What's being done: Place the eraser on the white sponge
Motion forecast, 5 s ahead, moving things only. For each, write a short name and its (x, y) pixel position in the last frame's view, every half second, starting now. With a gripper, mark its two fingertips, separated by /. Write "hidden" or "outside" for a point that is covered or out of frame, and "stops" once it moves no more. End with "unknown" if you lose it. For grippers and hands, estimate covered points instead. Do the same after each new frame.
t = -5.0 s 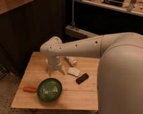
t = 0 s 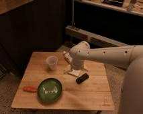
robot's right gripper: (66, 73)/(85, 70) (67, 73)/(85, 70) (68, 73)/(86, 71) (69, 74)/(86, 71) (70, 74)/(87, 71) (71, 74)/(87, 72) (70, 75)/(87, 72) (70, 75)/(87, 73) (72, 76)/(87, 70) (73, 78)/(88, 71) (75, 80)/(89, 73)

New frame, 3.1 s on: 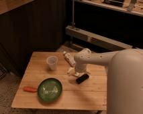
robot's right gripper: (70, 75)/(87, 73) (70, 75)/(87, 72) (73, 76)/(88, 71) (74, 79)/(88, 72) (75, 81)/(89, 73) (74, 82)/(87, 73) (73, 81)/(86, 73) (76, 80)/(84, 75) (79, 79)/(82, 77) stops

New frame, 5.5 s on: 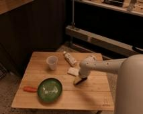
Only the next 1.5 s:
black eraser: (81, 80) (79, 77) (76, 74) (74, 71)
robot's right gripper: (79, 79)/(82, 76) (78, 78)/(78, 77) (76, 75)/(77, 74) (74, 68)/(75, 67)

